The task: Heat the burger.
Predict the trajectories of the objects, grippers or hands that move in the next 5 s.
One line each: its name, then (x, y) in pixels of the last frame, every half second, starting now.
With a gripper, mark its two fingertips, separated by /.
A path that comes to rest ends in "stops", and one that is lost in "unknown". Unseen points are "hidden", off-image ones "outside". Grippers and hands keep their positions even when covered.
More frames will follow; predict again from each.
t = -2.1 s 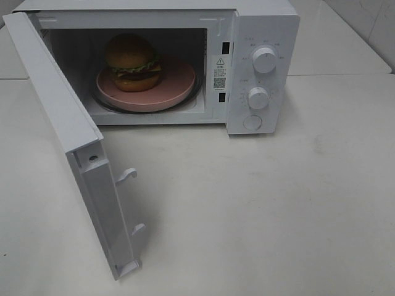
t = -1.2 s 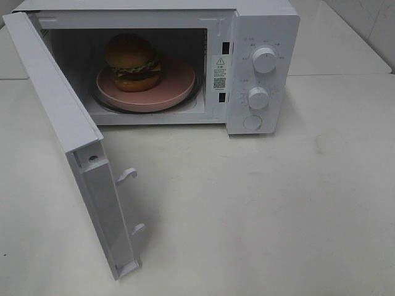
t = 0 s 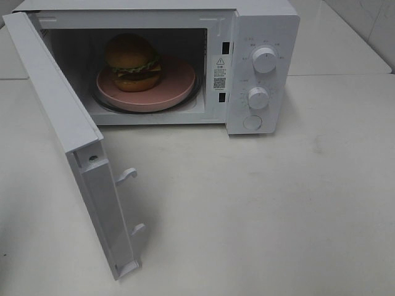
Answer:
white microwave door: (67, 138) (67, 138) (67, 138) (86, 128) (122, 104) (129, 85) (130, 80) (131, 78) stops
left gripper: outside outside (2, 154)/(5, 164) (65, 119)/(70, 126) (128, 106)/(131, 112) (168, 80)/(173, 85) (188, 66)/(193, 70) (202, 55)/(207, 59) (209, 53)/(214, 56) (210, 67)/(215, 71) (237, 111)/(246, 116)

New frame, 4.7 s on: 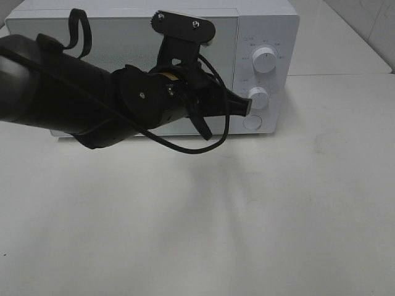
left gripper: (212, 77)/(217, 81) (254, 133)/(265, 140) (163, 135)/(173, 135) (72, 138)/(81, 130) outside outside outside outside outside outside outside

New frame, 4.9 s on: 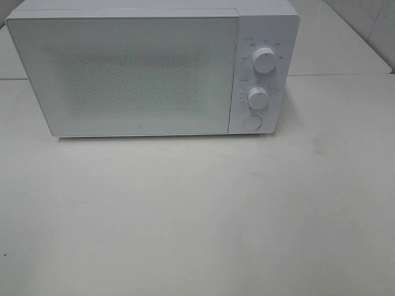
right gripper: outside outside outside outside outside (358, 91)/(362, 84) (335, 75)/(341, 67) (304, 68)/(312, 62) (280, 90)/(297, 91) (262, 102)/(296, 105) (244, 99)/(282, 100)

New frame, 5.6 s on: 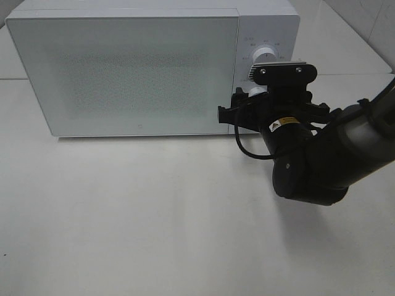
right gripper: (239, 94)/(276, 95) (243, 95)/(272, 96) (245, 96)/(270, 97) (247, 95)/(269, 98) (248, 93)/(269, 100) (250, 90)/(267, 103) (254, 88)/(263, 107) (258, 87)/(259, 108) (261, 87)/(255, 109) (262, 88)/(254, 109) (262, 87)/(254, 112)

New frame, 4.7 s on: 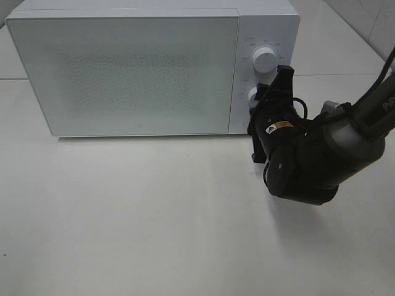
right gripper: (262, 88)/(254, 109) (261, 90)/(258, 122) (254, 100)/(252, 133) (235, 133)/(231, 138) (220, 196)/(225, 171) (265, 242)/(258, 228) (318, 231)/(306, 215) outside outside outside outside

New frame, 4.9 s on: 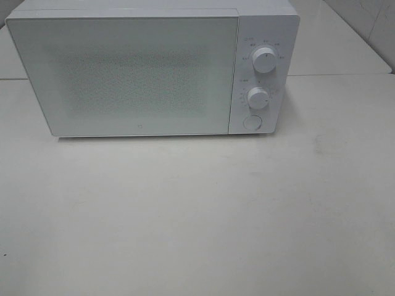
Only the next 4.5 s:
right gripper: outside outside outside outside (325, 67)/(330, 59) (311, 89)/(316, 81) (280, 109)/(285, 104) (259, 128)/(264, 123) (258, 128)/(261, 127) (266, 123)/(266, 126)

